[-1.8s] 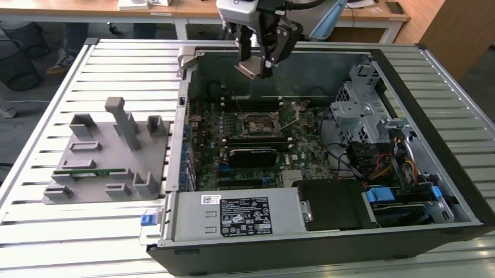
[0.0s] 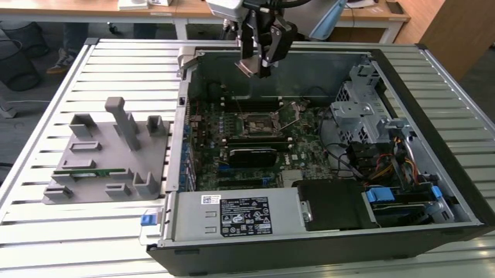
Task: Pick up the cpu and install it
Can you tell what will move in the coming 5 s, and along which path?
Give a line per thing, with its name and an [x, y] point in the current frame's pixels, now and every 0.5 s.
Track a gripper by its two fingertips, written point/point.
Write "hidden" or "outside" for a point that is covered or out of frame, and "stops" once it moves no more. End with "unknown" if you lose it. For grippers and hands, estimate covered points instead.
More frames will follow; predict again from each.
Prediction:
silver CPU chip: [253, 66] [253, 66] [253, 66] [254, 66] [254, 67] [254, 67] [256, 68] [258, 69] [261, 70] [263, 71] [265, 73]
gripper: [263, 79]/[248, 65] [262, 79]/[249, 65] [261, 80]/[250, 64] [260, 80]/[251, 65] [259, 81]/[252, 65] [258, 82]/[253, 65] [257, 83]/[254, 66] [261, 83]/[258, 67] [262, 83]/[259, 67] [264, 84]/[260, 68] [267, 87]/[264, 72]

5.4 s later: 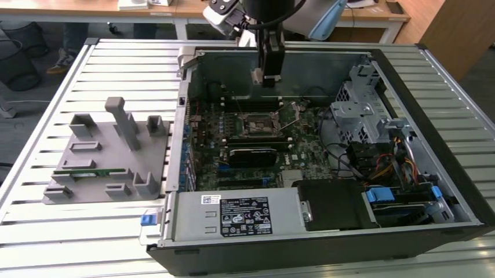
silver CPU chip: [266, 76] [266, 78] [266, 79] [265, 80] [267, 82] [270, 84] [271, 85] [270, 88] [270, 91] [269, 94] [268, 97]
gripper: [268, 89]/[264, 74] [267, 92]/[264, 76] [267, 93]/[264, 77] [267, 94]/[264, 78] [267, 96]/[264, 80] [272, 99]/[268, 83] [271, 98]/[268, 83] [271, 101]/[267, 86] [271, 104]/[267, 89] [270, 107]/[266, 92] [269, 110]/[266, 95]

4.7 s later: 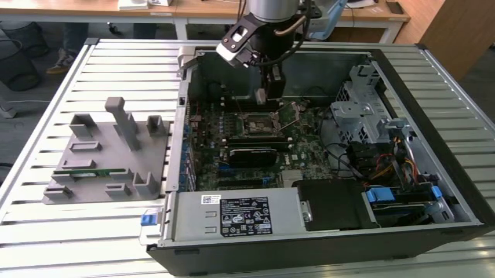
silver CPU chip: [268, 95] [268, 98] [268, 100] [267, 102] [267, 103] [266, 104] [265, 106] [265, 108] [265, 111] [265, 113] [264, 115]
gripper: [270, 108]/[266, 93] [269, 110]/[265, 96] [268, 112]/[265, 98] [268, 114]/[264, 100] [267, 116]/[264, 101] [267, 117]/[264, 102] [266, 119]/[263, 104] [266, 121]/[263, 106] [265, 123]/[263, 109] stops

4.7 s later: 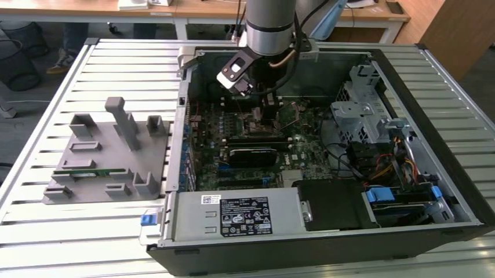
gripper: [265, 126]/[262, 111] [264, 128]/[262, 113] [264, 129]/[261, 115] [263, 129]/[261, 115] [263, 130]/[260, 116] [262, 131]/[260, 117] [261, 132]/[259, 118] stops

